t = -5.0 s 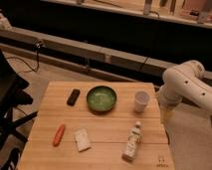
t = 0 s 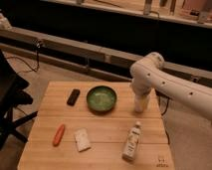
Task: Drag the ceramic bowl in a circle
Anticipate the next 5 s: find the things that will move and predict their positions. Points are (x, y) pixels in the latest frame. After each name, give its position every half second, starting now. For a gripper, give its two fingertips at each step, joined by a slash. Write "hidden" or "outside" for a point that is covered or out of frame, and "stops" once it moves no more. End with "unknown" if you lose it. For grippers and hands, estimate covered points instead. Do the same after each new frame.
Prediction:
robot's right gripper: (142, 109)/(131, 89) (139, 107)/(127, 88) (136, 106)/(123, 87) (132, 105)/(119, 87) (131, 105)/(117, 88) (129, 106)/(115, 90) (127, 107)/(113, 92) (125, 108)/(110, 93) (124, 108)/(109, 94) (123, 109)/(107, 96) (122, 110)/(106, 98)

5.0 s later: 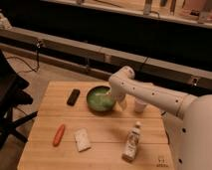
green ceramic bowl: (102, 99) (101, 100) (101, 100) (101, 101) (100, 102) (100, 103) (100, 103) (99, 104) (99, 105) stops
robot's right gripper: (122, 110)/(106, 98) (123, 110)/(106, 100) (123, 111)/(106, 101) (124, 112)/(106, 102) (124, 113)/(106, 104) (124, 114)/(106, 106) (121, 114)/(108, 109) (119, 114)/(109, 110) (112, 113)/(111, 112) (110, 114)/(109, 113) (112, 115)/(110, 115)

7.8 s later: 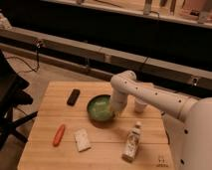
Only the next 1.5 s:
green ceramic bowl: (102, 108) (103, 109) (102, 106) (98, 102)
robot's right gripper: (114, 118)/(113, 117) (115, 118)/(114, 117) (115, 114)/(114, 113) (111, 107)/(110, 106)

